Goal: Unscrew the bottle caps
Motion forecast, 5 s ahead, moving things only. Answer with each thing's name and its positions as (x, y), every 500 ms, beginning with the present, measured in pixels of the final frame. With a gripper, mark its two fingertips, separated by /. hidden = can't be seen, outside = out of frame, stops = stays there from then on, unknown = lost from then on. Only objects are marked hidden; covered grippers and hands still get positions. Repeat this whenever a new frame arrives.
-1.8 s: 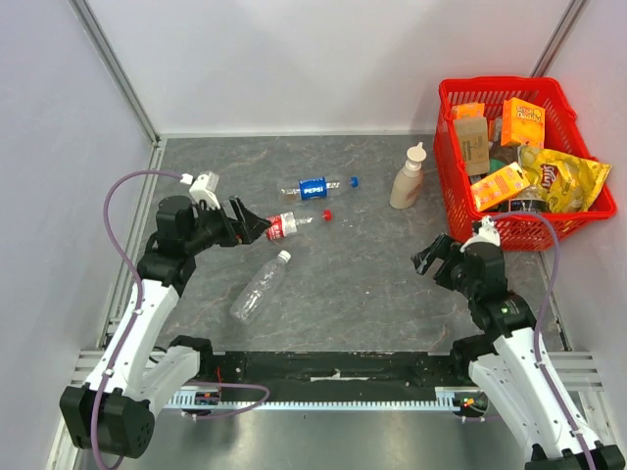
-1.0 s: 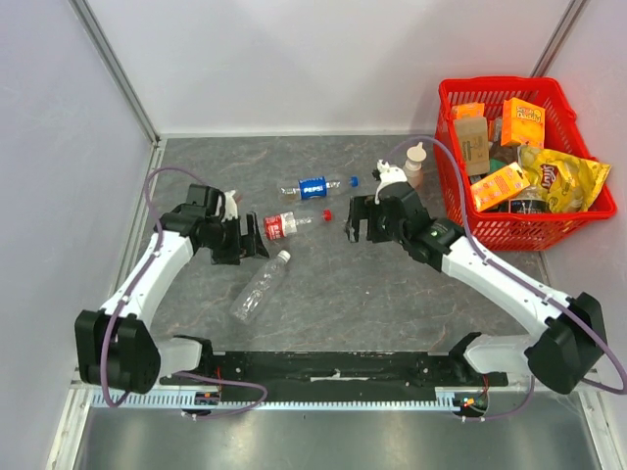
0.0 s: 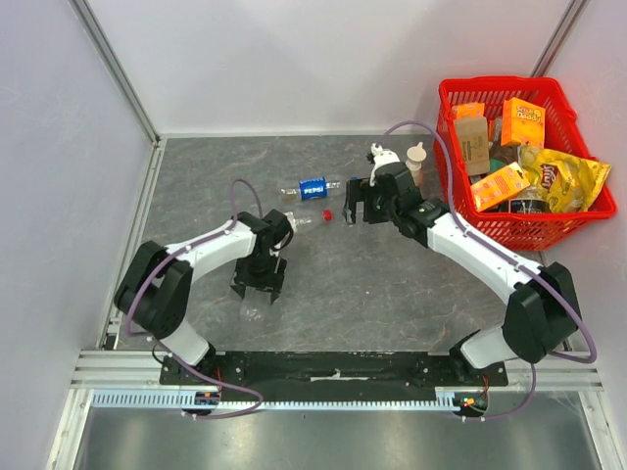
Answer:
clear unlabeled plastic bottle: (263, 286) (265, 284) (273, 226) (296, 221) (314, 218) (315, 219) (319, 215) (323, 207) (324, 207) (322, 215) (315, 215)
white and blue bottle cap: hidden hidden hidden hidden (324, 172) (327, 174) (338, 170) (348, 166) (350, 165) (348, 176) (343, 180)
robot's left gripper: (244, 297)/(271, 302) (248, 298)/(268, 304) (260, 231)/(280, 239) (296, 213)/(312, 226) (316, 231)/(326, 247) (318, 235)/(328, 250) (295, 218)/(318, 243) (299, 211)/(324, 232) (311, 220)/(324, 231) (310, 225)/(321, 235) (295, 232)/(306, 242)
robot's right gripper: (345, 211)/(376, 207) (351, 206)/(381, 204) (337, 190)/(363, 187) (343, 162)/(361, 152) (326, 173)/(335, 160) (324, 174)/(326, 171) (337, 163)/(341, 162) (347, 161)/(351, 162) (348, 160)/(352, 161) (340, 161)/(354, 164) (337, 158)/(355, 162)

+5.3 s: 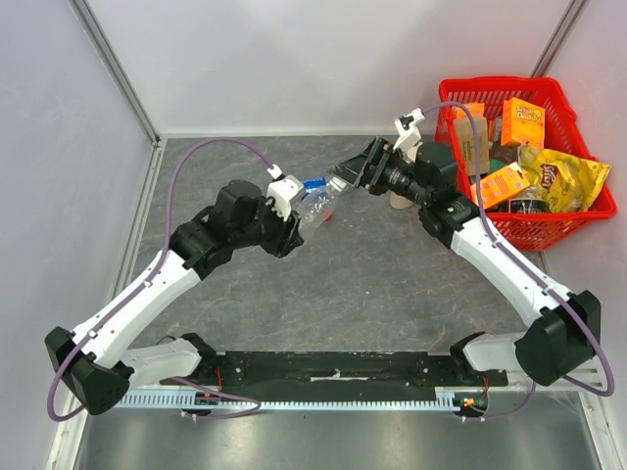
clear unlabeled plastic bottle: (311, 213) (312, 212) (312, 211) (312, 214) (314, 220) (322, 232) (330, 247) (332, 248) (325, 241) (307, 229) (290, 216)
white and blue bottle cap: (339, 181) (337, 181) (337, 181) (338, 181) (341, 182) (348, 188) (357, 198) (359, 200) (352, 197) (332, 191) (311, 185)
robot's left gripper: (291, 230)/(303, 241) (289, 229)/(301, 239) (288, 228)/(300, 238) (291, 227)/(303, 237) (301, 232)/(311, 243) (316, 245)/(321, 259) (332, 265)/(328, 278) (334, 264)/(331, 277) (322, 248)/(327, 261) (285, 229)/(297, 240) (270, 233)/(284, 242)
robot's right gripper: (331, 168)/(347, 173) (330, 173)/(339, 177) (333, 176)/(338, 178) (333, 173)/(338, 175) (336, 172)/(340, 171) (342, 184)/(343, 176) (353, 202)/(351, 190) (346, 213)/(344, 177) (348, 172)/(360, 147) (334, 161)/(352, 156) (314, 168)/(331, 167)

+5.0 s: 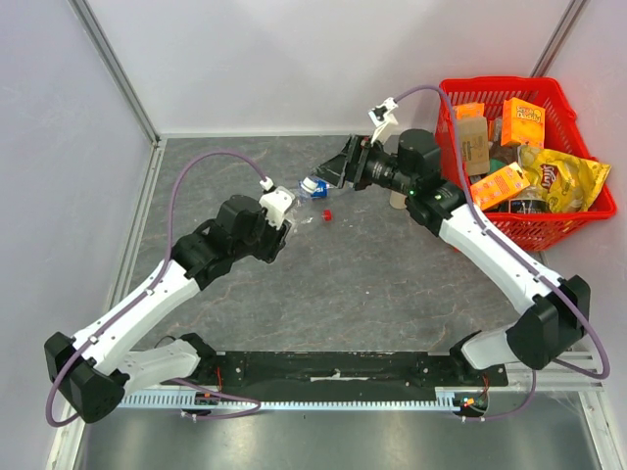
clear unlabeled plastic bottle: (288, 215) (289, 218) (289, 218) (293, 220) (299, 221) (306, 228) (314, 245) (316, 249) (315, 248) (310, 241) (297, 225)
white and blue bottle cap: (310, 184) (310, 189) (310, 191) (313, 188) (318, 184) (325, 185) (334, 198) (337, 203) (336, 202) (329, 195) (316, 186)
robot's left gripper: (270, 233)/(284, 243) (271, 237)/(284, 247) (272, 238)/(285, 248) (272, 239)/(285, 248) (283, 234)/(295, 245) (300, 242)/(308, 255) (314, 260)/(315, 276) (316, 267)/(315, 283) (318, 261)/(317, 277) (307, 254)/(311, 269) (291, 239)/(301, 252)
robot's right gripper: (313, 170)/(330, 169) (308, 179)/(321, 180) (305, 188)/(314, 189) (305, 189)/(311, 190) (312, 181)/(318, 180) (318, 186)/(321, 179) (329, 207)/(327, 195) (332, 214)/(330, 201) (331, 232)/(324, 193) (342, 208)/(349, 167) (336, 173)/(357, 152)

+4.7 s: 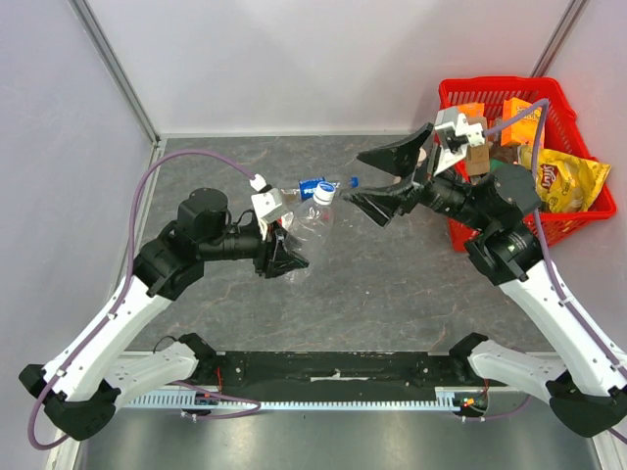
clear unlabeled plastic bottle: (307, 236) (288, 216) (278, 216) (278, 222) (278, 223) (279, 223) (285, 223) (292, 234) (299, 253) (306, 271) (308, 273)
white and blue bottle cap: (324, 192) (308, 181) (298, 182) (298, 190) (297, 192) (298, 191) (302, 188) (306, 191) (317, 209) (327, 226) (331, 230)
robot's left gripper: (303, 247)/(309, 262) (278, 235)/(290, 246) (264, 235)/(278, 244) (262, 241)/(276, 251) (262, 242)/(276, 252) (262, 242)/(275, 252) (270, 243)/(283, 253) (291, 252)/(299, 265) (305, 271)/(306, 287) (308, 283)/(304, 300) (310, 285)/(305, 302)
robot's right gripper: (343, 188)/(358, 153) (331, 171)/(354, 156) (312, 178)/(334, 172) (296, 183)/(311, 181) (292, 190)/(302, 189) (294, 190)/(300, 190) (298, 188)/(303, 186) (304, 193)/(306, 187) (318, 215)/(315, 204) (328, 229)/(323, 216) (332, 234)/(326, 221)

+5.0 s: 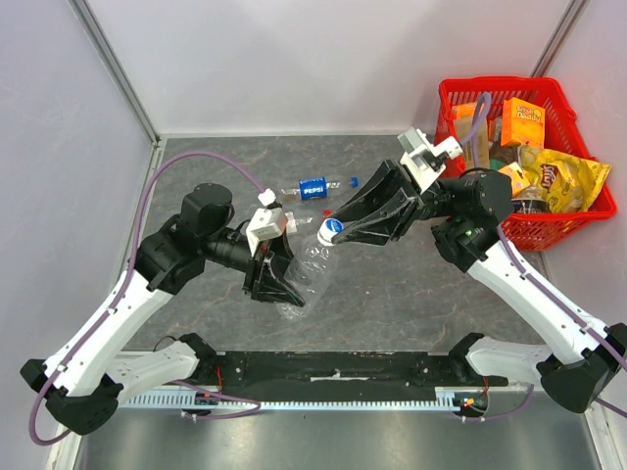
clear unlabeled plastic bottle: (308, 273) (311, 265) (305, 248) (288, 220) (279, 221) (279, 222) (278, 224) (276, 228) (282, 237) (292, 250) (298, 262)
white and blue bottle cap: (331, 230) (334, 221) (328, 209) (308, 187) (297, 191) (296, 193) (294, 194) (292, 196) (297, 200) (304, 209) (313, 220)
robot's left gripper: (310, 285)/(305, 302) (310, 278)/(308, 294) (302, 259)/(307, 274) (273, 240)/(286, 251) (261, 242)/(275, 251) (260, 244)/(274, 253) (259, 245)/(273, 253) (263, 251)/(277, 260) (278, 256)/(289, 266) (290, 263)/(298, 277) (299, 272)/(301, 289)
robot's right gripper: (332, 234)/(326, 220) (335, 244)/(318, 200) (319, 195)/(326, 163) (310, 167)/(335, 159) (295, 184)/(313, 184) (292, 188)/(301, 188) (292, 189)/(299, 189) (290, 192)/(295, 191) (296, 198)/(299, 193) (304, 210)/(304, 202) (315, 220)/(312, 209)

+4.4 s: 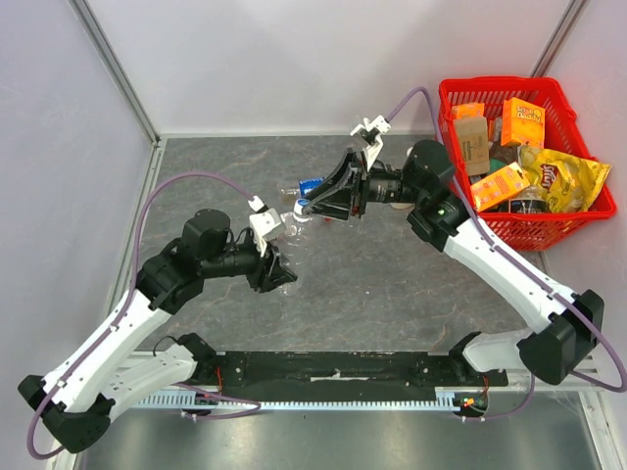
clear unlabeled plastic bottle: (291, 249) (297, 261) (303, 273) (305, 283) (306, 287) (307, 291) (309, 282) (300, 261) (293, 247) (300, 243) (304, 242)
white and blue bottle cap: (303, 208) (312, 219) (321, 230) (328, 234) (332, 226) (337, 217) (344, 193) (348, 197) (348, 222) hidden (362, 265)
robot's left gripper: (289, 262)/(297, 276) (298, 271)/(301, 288) (307, 283)/(305, 301) (307, 297)/(300, 313) (307, 303)/(298, 319) (306, 304)/(298, 320) (308, 294)/(305, 310) (290, 258)/(298, 272) (291, 247)/(301, 260) (303, 246)/(311, 260) (304, 247)/(312, 262)
robot's right gripper: (303, 209)/(303, 201) (314, 219)/(311, 208) (324, 230)/(319, 218) (334, 243)/(327, 230) (340, 250)/(332, 236) (342, 237)/(336, 223) (345, 183)/(347, 171) (347, 195)/(353, 188) (351, 247)/(358, 243) (357, 269)/(364, 265) (355, 268)/(370, 261)

